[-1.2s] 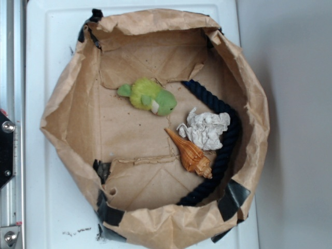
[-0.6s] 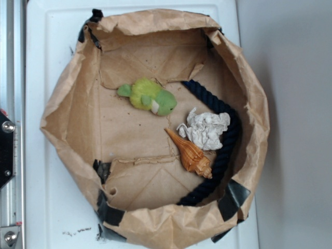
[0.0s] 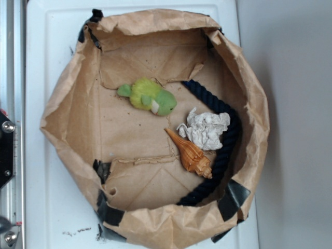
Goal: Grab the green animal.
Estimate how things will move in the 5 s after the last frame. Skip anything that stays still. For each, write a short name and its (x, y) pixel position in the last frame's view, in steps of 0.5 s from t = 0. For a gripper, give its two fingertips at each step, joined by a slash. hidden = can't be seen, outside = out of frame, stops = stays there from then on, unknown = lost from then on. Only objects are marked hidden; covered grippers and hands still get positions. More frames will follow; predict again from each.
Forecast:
black robot gripper: outside (44, 171)/(45, 77) (75, 163)/(85, 75) (123, 145)/(136, 65) (144, 138)/(160, 62) (146, 136)/(163, 60) (128, 134)/(144, 64) (113, 133)/(130, 67) (127, 135)/(142, 67) (148, 119)/(156, 69) (165, 120)/(171, 78)

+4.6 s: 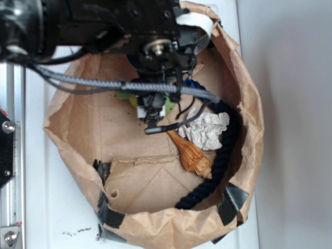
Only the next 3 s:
green plush animal: (148, 98) (148, 98) (147, 100) (147, 103) (144, 106) (143, 107) (145, 100)
black robot gripper: (151, 115)/(159, 70) (163, 120)/(169, 79) (155, 120)/(161, 83) (146, 119)/(153, 88) (142, 123)/(149, 91) (141, 125)/(148, 91) (143, 122)/(150, 84)

